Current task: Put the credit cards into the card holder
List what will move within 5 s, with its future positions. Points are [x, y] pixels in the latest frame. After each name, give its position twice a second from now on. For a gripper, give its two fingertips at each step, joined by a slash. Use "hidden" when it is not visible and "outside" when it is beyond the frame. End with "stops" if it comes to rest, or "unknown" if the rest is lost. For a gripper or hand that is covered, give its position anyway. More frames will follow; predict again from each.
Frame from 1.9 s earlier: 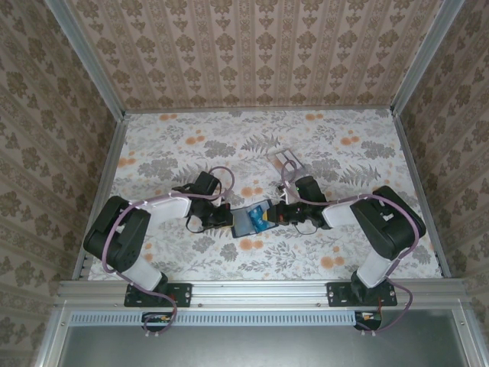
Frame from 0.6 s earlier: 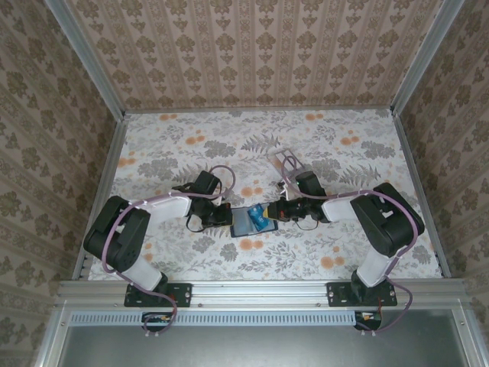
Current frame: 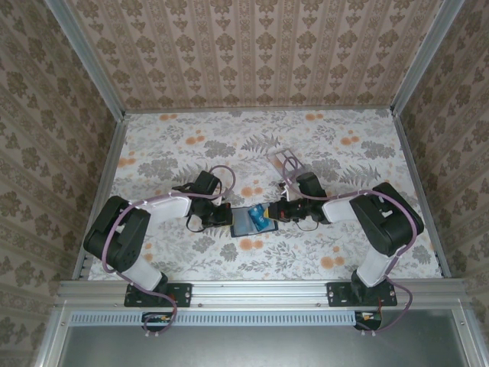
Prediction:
blue patterned credit card: [258, 217] [255, 216] [251, 217] [250, 218] [249, 218] [244, 219] stops
robot's right gripper: [265, 215]/[265, 215] [262, 214]/[262, 214] [256, 215]/[256, 216] [252, 217]/[253, 218] [258, 219]/[261, 220] [251, 223]/[252, 223] [248, 224]/[252, 225] [259, 224]/[267, 224] [257, 225]/[265, 227] [258, 226]/[260, 226] [253, 220]/[258, 221]

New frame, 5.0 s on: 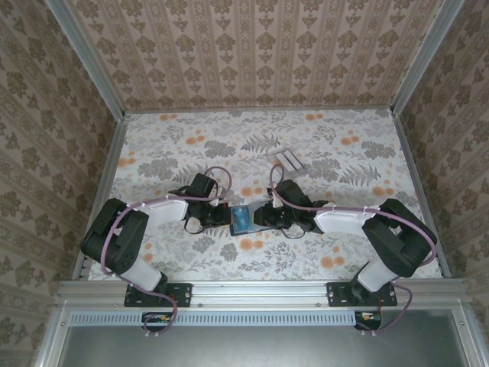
clear plastic card tray: [287, 162] [287, 162] hidden hidden hidden [289, 164] [291, 163] [294, 162] [297, 160] [300, 158] [300, 158]
blue credit card with stripe: [289, 161] [289, 161] hidden hidden hidden hidden hidden hidden hidden hidden [261, 207]
blue patterned credit card: [290, 161] [290, 161] hidden hidden hidden hidden hidden hidden hidden hidden [303, 155]
robot's left gripper: [230, 222]/[230, 222] [223, 220]/[227, 218] [210, 213]/[216, 209] [190, 201]/[203, 198] [177, 203]/[203, 200] [177, 203]/[202, 200] [181, 206]/[204, 203] [184, 206]/[205, 203] [188, 206]/[205, 203] [197, 203]/[212, 201] [215, 219]/[228, 219]
robot's right gripper: [253, 220]/[258, 221] [243, 219]/[248, 220] [236, 224]/[243, 223] [270, 163]/[284, 158] [279, 165]/[296, 154] [283, 163]/[300, 152] [289, 159]/[301, 151] [293, 155]/[301, 150] [297, 154]/[298, 153] [296, 153]/[296, 153] [265, 206]/[265, 206]

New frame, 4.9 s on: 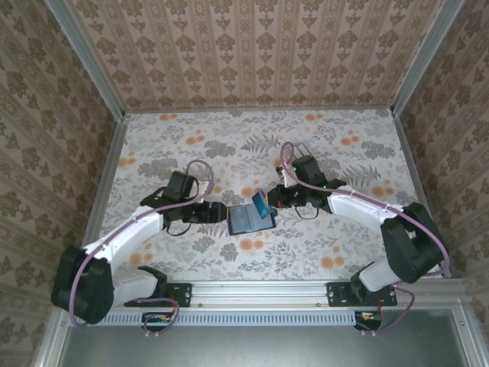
blue credit card with stripe: [262, 204] [255, 217] [256, 216] [257, 216] [253, 215] [249, 215] [244, 216] stops
robot's left gripper: [211, 215]/[226, 214] [218, 222]/[227, 222] [219, 222]/[229, 222] [223, 223]/[228, 223] [223, 221]/[227, 221] [223, 222]/[227, 221] [224, 222]/[227, 221] [226, 222]/[228, 222] stops
robot's right gripper: [267, 200]/[267, 200] [260, 212]/[260, 212] [263, 210]/[263, 210] [262, 211]/[262, 211] [257, 209]/[258, 209] [255, 211]/[255, 211] [251, 214]/[251, 214] [247, 216]/[248, 217] [245, 217]/[248, 218] [253, 219]/[257, 221] [250, 220]/[252, 221]

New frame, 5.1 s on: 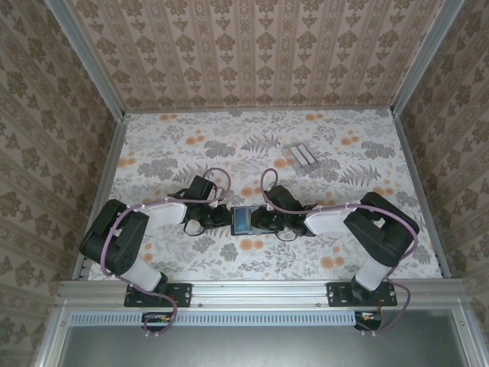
black card holder with clear sleeves: [254, 219] [254, 219] [254, 219] [254, 219] [254, 219] [262, 222] [264, 223] [268, 225] [273, 227] [277, 229] [278, 229]
blue credit card with stripe: [243, 219] [243, 219] [243, 219] [243, 219] [243, 219] [256, 214] [257, 214] hidden hidden hidden hidden
robot's left gripper: [229, 223]/[231, 222] [229, 223]/[231, 222] [229, 223]/[232, 222] [229, 223]/[231, 222] [229, 223]/[231, 222] [229, 223]/[232, 223] [225, 217]/[230, 216] [226, 206]/[236, 203] [240, 205]/[250, 204] [252, 228]/[260, 228] [236, 219]/[248, 218]
robot's right gripper: [251, 221]/[253, 221] [261, 220]/[269, 222] [260, 226]/[265, 230] [260, 225]/[263, 227] [259, 225]/[260, 225] [259, 217]/[259, 218] [249, 214]/[255, 216] [255, 204]/[262, 207] [269, 211]/[276, 214] [265, 199]/[273, 202] [286, 148]/[299, 148]

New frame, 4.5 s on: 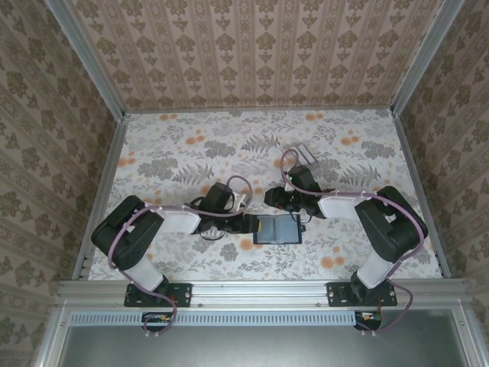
clear plastic card tray: [300, 158] [301, 158] [301, 159] [302, 159] [305, 157] [307, 155] [310, 154] stops
blue patterned credit card: [303, 155] hidden hidden hidden hidden hidden hidden [283, 226] stops
robot's left gripper: [252, 229]/[260, 228] [236, 219]/[247, 217] [201, 207]/[216, 204] [194, 211]/[211, 209] [194, 214]/[210, 211] [195, 215]/[211, 213] [204, 215]/[218, 213] [228, 226]/[240, 228] [241, 228]/[250, 230] [247, 226]/[256, 228] [247, 229]/[254, 231]
robot's right gripper: [266, 199]/[274, 201] [286, 148]/[299, 148] [295, 160]/[309, 155] [298, 155]/[310, 148] [302, 152]/[312, 146] [307, 148]/[308, 148] [310, 149]/[311, 149] [292, 211]/[293, 211] [284, 220]/[285, 220] [288, 222]/[288, 222] [288, 224]/[288, 224]

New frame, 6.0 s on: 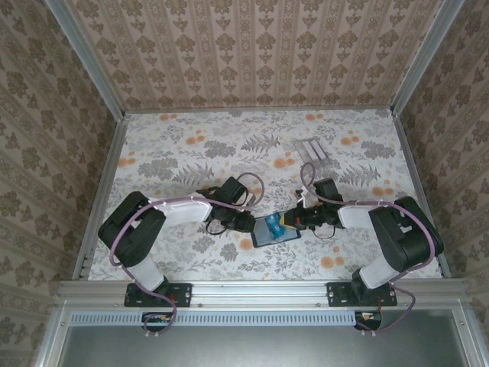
black card holder with clear sleeves: [275, 229] [274, 229] [274, 227] [271, 229] [271, 230] [270, 231] [267, 232] stops
blue patterned credit card: [275, 226] [275, 227] [267, 226] [259, 229] [259, 231] [259, 232] [255, 232] [255, 232] [254, 232] [252, 230] [254, 228]
robot's left gripper: [247, 227]/[252, 228] [245, 225]/[249, 226] [245, 226]/[248, 226] [244, 225]/[246, 225] [240, 225]/[243, 225] [241, 229]/[245, 229] [241, 229]/[245, 229] [233, 231]/[242, 230] [236, 235]/[247, 234] [238, 230]/[247, 230] [253, 224]/[260, 224]
robot's right gripper: [281, 223]/[281, 223] [281, 225]/[281, 225] [273, 224]/[274, 225] [265, 228]/[266, 229] [265, 227]/[269, 229] [268, 235]/[271, 236] [262, 236]/[265, 237] [283, 230]/[292, 229] [278, 235]/[287, 234] [263, 233]/[268, 233] [276, 223]/[286, 224]

